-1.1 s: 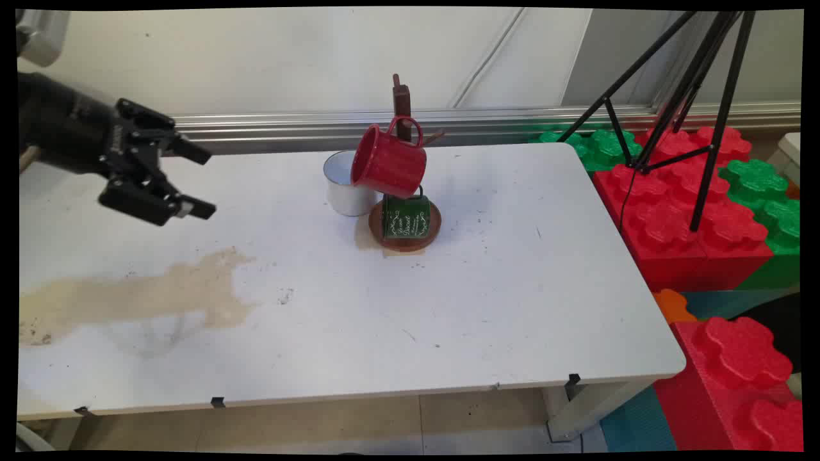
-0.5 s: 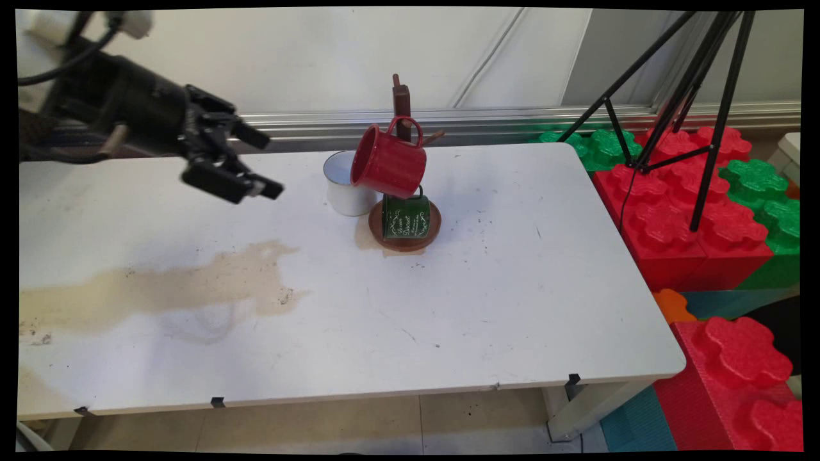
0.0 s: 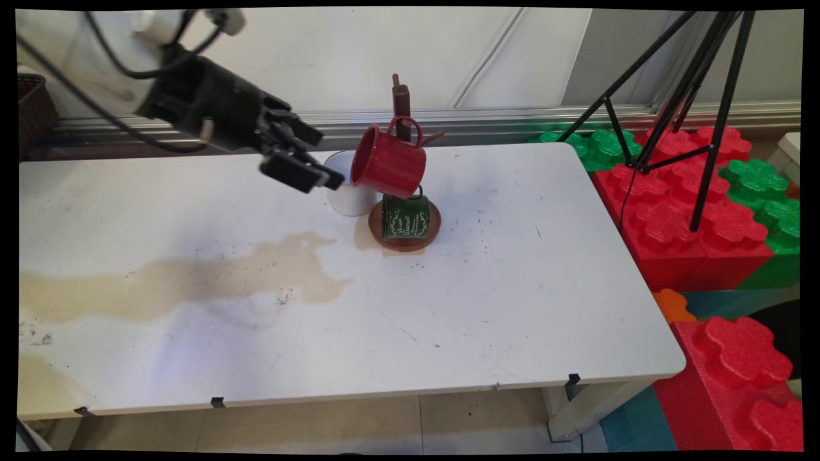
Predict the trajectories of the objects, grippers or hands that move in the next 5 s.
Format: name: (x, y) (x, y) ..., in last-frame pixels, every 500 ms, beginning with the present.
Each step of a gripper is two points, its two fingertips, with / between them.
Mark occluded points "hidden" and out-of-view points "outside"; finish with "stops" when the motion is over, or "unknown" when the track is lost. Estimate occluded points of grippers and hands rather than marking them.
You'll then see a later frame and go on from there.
red mug: (389, 159) (389, 159) (389, 159) (392, 157) (395, 155) (399, 152) (400, 150) (399, 163) (387, 177) (341, 176) (298, 167)
black robot gripper: (341, 181)/(320, 138) (376, 185)/(359, 148) (399, 193)/(379, 158) (406, 189)/(389, 162) (407, 180)/(395, 164) (407, 173)/(401, 166) (407, 173)/(401, 165) (403, 187)/(397, 179) (386, 205)/(381, 195) (340, 204)/(335, 194) (298, 193)/(293, 184)

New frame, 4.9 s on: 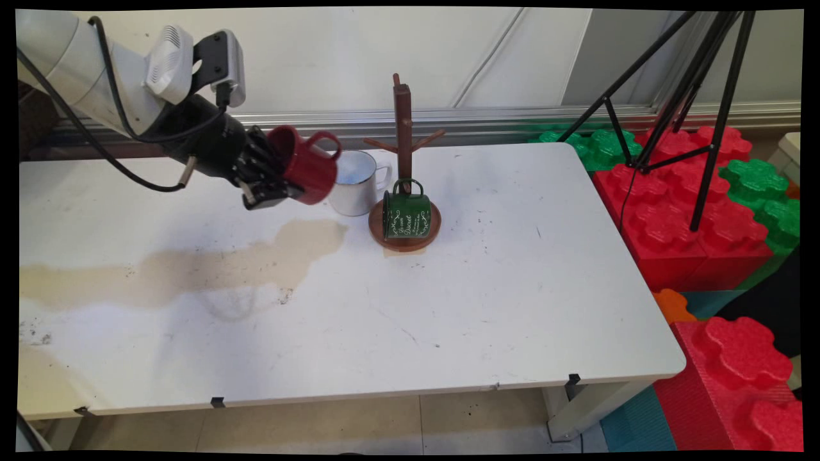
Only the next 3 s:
red mug: (301, 165) (280, 176) (258, 187) (251, 196) (253, 205) (255, 211) (256, 216)
black robot gripper: (301, 192)/(296, 183) (277, 201)/(274, 192) (254, 209)/(253, 200) (245, 220)/(246, 211) (245, 228)/(248, 219) (248, 236)/(251, 226) (249, 245)/(254, 227)

